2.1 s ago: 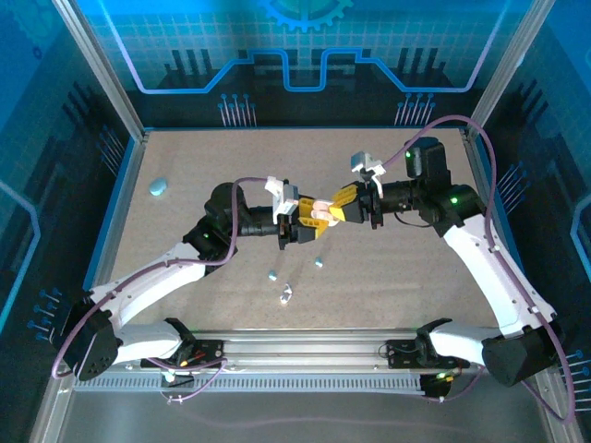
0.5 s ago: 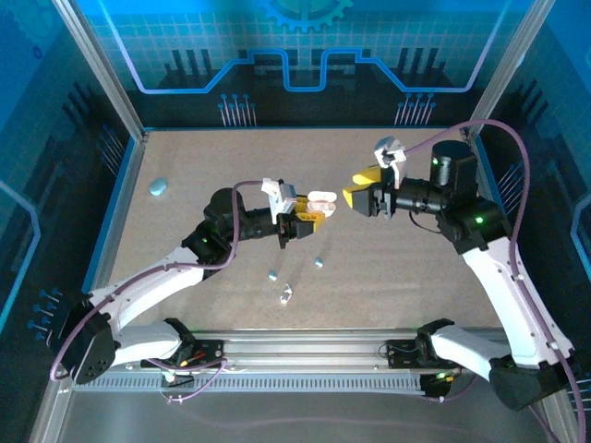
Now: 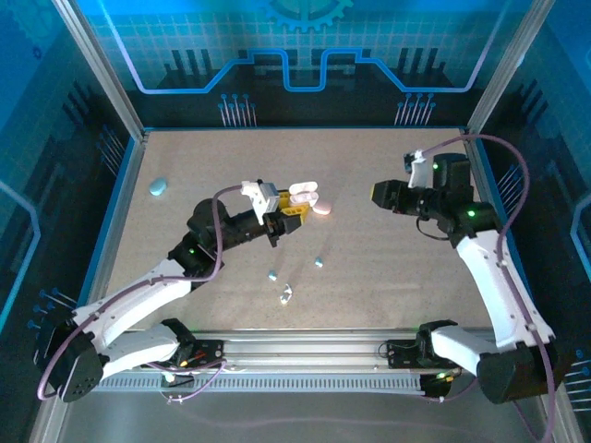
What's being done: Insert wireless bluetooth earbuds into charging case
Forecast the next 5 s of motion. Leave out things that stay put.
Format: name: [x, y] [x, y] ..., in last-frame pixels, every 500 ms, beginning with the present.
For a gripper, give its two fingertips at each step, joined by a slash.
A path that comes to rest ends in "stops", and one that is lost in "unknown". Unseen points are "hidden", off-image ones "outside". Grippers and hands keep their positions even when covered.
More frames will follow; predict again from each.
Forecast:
pale pink hinged charging case: [304, 196] [285, 188] [266, 185] [253, 183] [249, 184] stops
robot's left gripper: [303, 197]/[308, 205] [286, 190]/[291, 197] [266, 188]/[272, 193] [252, 186]/[258, 190] [251, 187]/[257, 192] stops
robot's right gripper: [374, 188]/[385, 191] [342, 235]/[353, 239] [325, 255]/[336, 257] [316, 270]/[327, 270] [306, 273]/[317, 272] [283, 287]/[294, 284] [295, 289]/[305, 285] [285, 285]/[297, 280] [288, 288]/[300, 283] [299, 278]/[310, 273] [288, 274]/[300, 269]

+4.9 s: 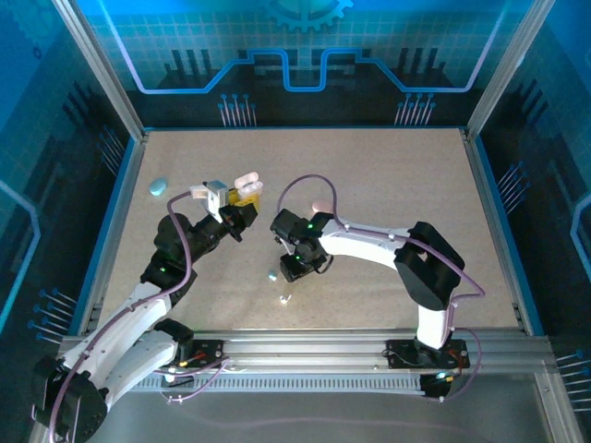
pale pink hinged charging case: [248, 186] [248, 186] [249, 186] [249, 185] [248, 185] [247, 186] [247, 187] [248, 188] [255, 190] stops
pale pink earbud: hidden hidden hidden [293, 275] hidden [309, 278] [314, 279] [318, 279] [323, 278] [325, 277] hidden
robot's left gripper: [249, 190]/[256, 195] [249, 190]/[256, 195] [250, 189]/[257, 194] [249, 189]/[257, 194] [248, 189]/[255, 194] [248, 189]/[255, 194] [249, 189]/[256, 194] [249, 189]/[256, 194] [258, 192]/[264, 198] stops
robot's right gripper: [290, 273]/[302, 268] [293, 280]/[305, 275] [303, 269]/[314, 264] [288, 262]/[300, 259] [295, 273]/[304, 270] [310, 273]/[317, 272] [318, 272]/[327, 270] [312, 273]/[320, 272] [326, 274]/[333, 274] [333, 271]/[342, 272] [315, 274]/[327, 270]

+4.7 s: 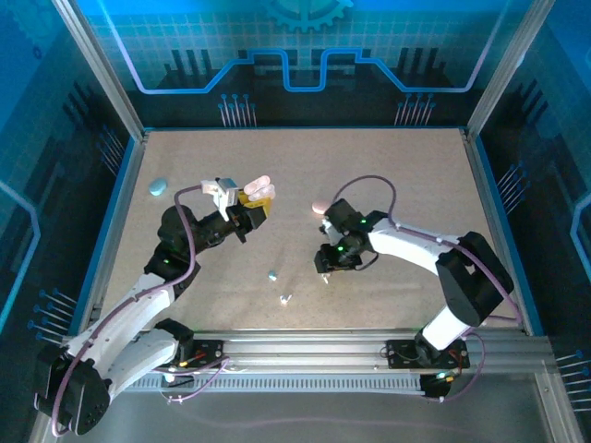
pale pink hinged charging case: [260, 190] [259, 189] [257, 188] [256, 187] [257, 187] [258, 187] [258, 187] [258, 187] [260, 188] [269, 190] [300, 199]
pale pink earbud: [325, 277] hidden hidden hidden [341, 272] [344, 273] [344, 273] [344, 273] [344, 272] [344, 269] hidden
robot's left gripper: [263, 192]/[269, 198] [259, 189]/[265, 195] [258, 189]/[264, 195] [258, 189]/[264, 195] [260, 189]/[266, 195] [260, 189]/[266, 195] [260, 189]/[267, 195] [261, 189]/[267, 195] [262, 189]/[268, 195] [268, 192]/[273, 198] [308, 203]/[312, 210]
robot's right gripper: [320, 267]/[332, 267] [317, 277]/[327, 272] [322, 275]/[330, 271] [329, 270]/[335, 269] [342, 266]/[348, 270] [349, 259]/[361, 263] [336, 264]/[350, 265] [338, 268]/[350, 268] [341, 268]/[349, 269] [341, 252]/[348, 252] [340, 190]/[348, 186]

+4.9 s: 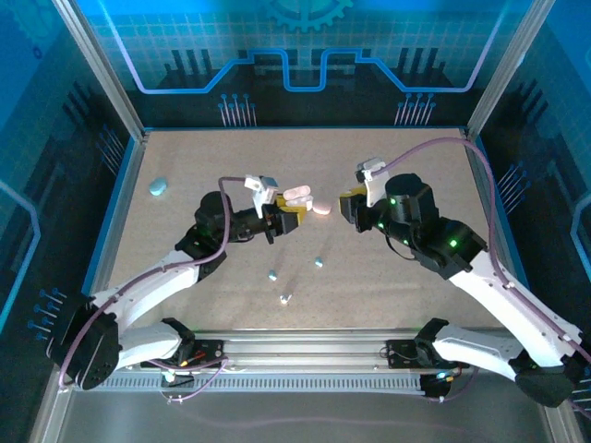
pale pink hinged charging case: [298, 198] [305, 199] [312, 201] [317, 202] [315, 204] [313, 204] [313, 204] [312, 203] [290, 195] [253, 181] [244, 180]
pale pink earbud: hidden hidden hidden hidden [324, 207] [323, 208] [321, 209] [319, 208] [296, 197] [260, 179] [252, 177]
robot's left gripper: [302, 202]/[306, 208] [319, 205]/[322, 212] [321, 206]/[324, 213] [321, 206]/[324, 213] [318, 206]/[321, 214] [317, 206]/[320, 214] [317, 206]/[320, 214] [316, 207]/[319, 215] [308, 200]/[312, 207] [249, 181]/[256, 185] [244, 183]/[252, 186]
robot's right gripper: [343, 194]/[351, 191] [327, 193]/[335, 188] [322, 193]/[330, 188] [322, 202]/[330, 195] [324, 193]/[339, 184] [326, 195]/[337, 190] [324, 201]/[333, 197] [322, 201]/[332, 197] [343, 189]/[358, 185] [304, 277]/[313, 267] [289, 307]/[288, 289]

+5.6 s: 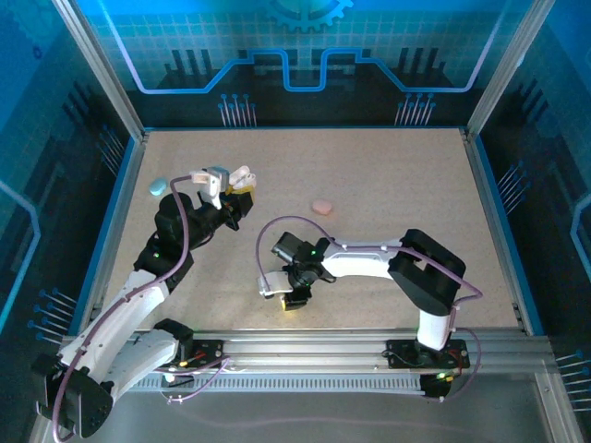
pale pink hinged charging case: [243, 180] [243, 180] [266, 186] [289, 192] [311, 197] [324, 200] [327, 200] hidden hidden hidden hidden
pale pink earbud: [250, 177] [250, 177] [273, 184] [296, 191] [315, 197] hidden hidden hidden hidden hidden hidden
pale pink earbud: [285, 299] hidden hidden hidden [327, 195] [326, 193] hidden hidden hidden hidden hidden
robot's left gripper: [244, 184]/[251, 187] [244, 184]/[251, 187] [244, 184]/[251, 187] [268, 191]/[274, 195] [315, 200]/[320, 206] [329, 202]/[335, 208] [333, 198]/[340, 205] [334, 194]/[341, 201] stops
robot's right gripper: [284, 303]/[281, 287] [284, 302]/[282, 291] [283, 298]/[283, 291] [301, 219]/[306, 212] [333, 187]/[338, 187] [332, 185]/[337, 186] [330, 187]/[335, 188] [330, 185]/[336, 187] [330, 186]/[337, 187] [332, 184]/[340, 185] [332, 180]/[343, 182]

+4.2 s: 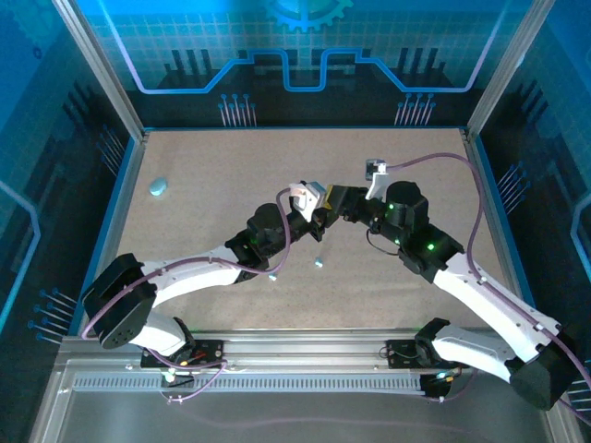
pale pink hinged charging case: hidden hidden hidden [332, 202] [330, 204] [318, 202] [298, 205] [297, 218] stops
robot's left gripper: [335, 193]/[341, 199] [335, 192]/[341, 197] [335, 197]/[340, 203] [332, 202]/[337, 209] [333, 202]/[337, 209] [329, 199]/[333, 206] [287, 200]/[292, 201] [301, 218]/[305, 216] [300, 218]/[307, 216] [277, 217]/[295, 214] [186, 183]/[211, 173]
robot's right gripper: [330, 185]/[338, 186] [332, 183]/[341, 185] [340, 172]/[353, 172] [342, 171]/[356, 176] [336, 185]/[348, 188] [344, 189]/[357, 192] [358, 209]/[371, 215] [355, 211]/[366, 218] [354, 214]/[365, 221] stops

